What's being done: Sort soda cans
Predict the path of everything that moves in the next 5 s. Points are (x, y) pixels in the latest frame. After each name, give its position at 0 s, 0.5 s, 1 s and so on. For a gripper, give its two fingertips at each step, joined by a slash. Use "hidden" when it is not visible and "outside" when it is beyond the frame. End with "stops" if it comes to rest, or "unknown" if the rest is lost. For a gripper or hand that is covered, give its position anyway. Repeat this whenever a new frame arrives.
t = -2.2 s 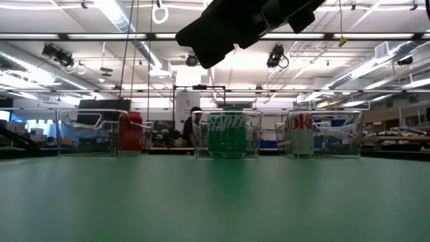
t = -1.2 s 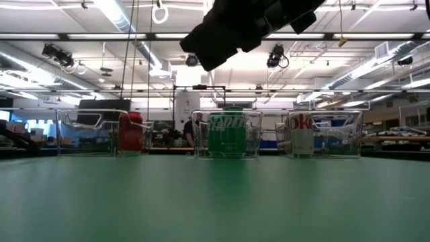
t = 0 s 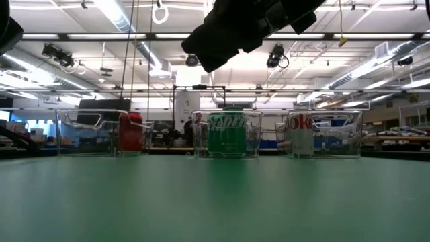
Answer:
red soda can: hidden (21, 77) (58, 82) (95, 86) (117, 95) (116, 111) (115, 126) (113, 129) (109, 130) stops
robot's left gripper: outside (9, 83)/(7, 77) (120, 59)/(130, 53) (122, 80)/(134, 82) (100, 103)/(110, 106) (106, 124)/(118, 125) (103, 130)/(115, 131) (103, 130)/(115, 131) (104, 120)/(117, 123) (98, 113)/(111, 115) (130, 80)/(142, 79)
robot's right gripper: (188, 47)/(187, 47) (197, 52)/(196, 53) (214, 40)/(212, 41) (214, 41)/(213, 42) stops

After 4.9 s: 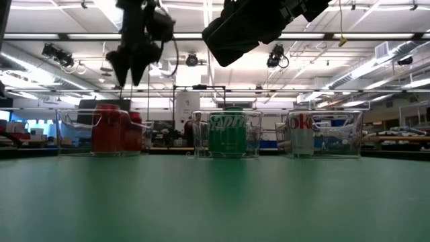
robot's left gripper: (121, 88)/(135, 87) (179, 62)/(180, 62) (244, 5)/(244, 5) outside outside (185, 20)/(185, 20) (132, 45)/(132, 45) (117, 49)/(117, 49) (107, 47)/(107, 47) (107, 59)/(107, 58) (107, 59)/(107, 59)
robot's right gripper: (215, 42)/(213, 43) (205, 55)/(204, 55) (253, 44)/(253, 44) (296, 50)/(296, 50) (330, 53)/(329, 53) (345, 57)/(345, 57) (342, 55)/(342, 55) (336, 64)/(336, 64) (332, 69)/(332, 69) (331, 73)/(331, 73) (332, 73)/(331, 73)

